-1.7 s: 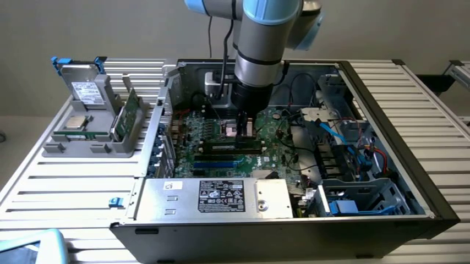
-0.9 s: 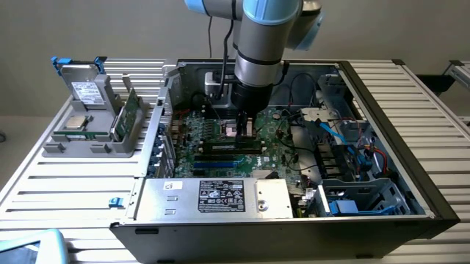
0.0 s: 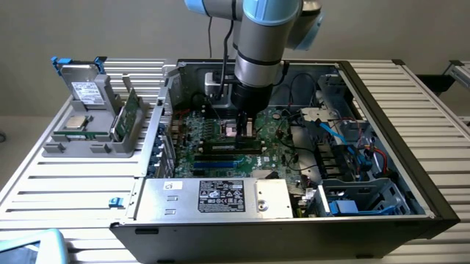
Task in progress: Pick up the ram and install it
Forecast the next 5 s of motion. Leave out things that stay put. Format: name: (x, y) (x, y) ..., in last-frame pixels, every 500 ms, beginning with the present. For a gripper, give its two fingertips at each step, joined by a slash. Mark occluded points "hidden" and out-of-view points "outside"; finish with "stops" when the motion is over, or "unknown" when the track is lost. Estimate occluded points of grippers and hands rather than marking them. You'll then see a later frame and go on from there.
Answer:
gripper: (239, 145)/(239, 147) (239, 145)/(239, 147) (239, 145)/(239, 147) (239, 143)/(240, 148) (244, 138)/(244, 143) (248, 134)/(249, 139) stops

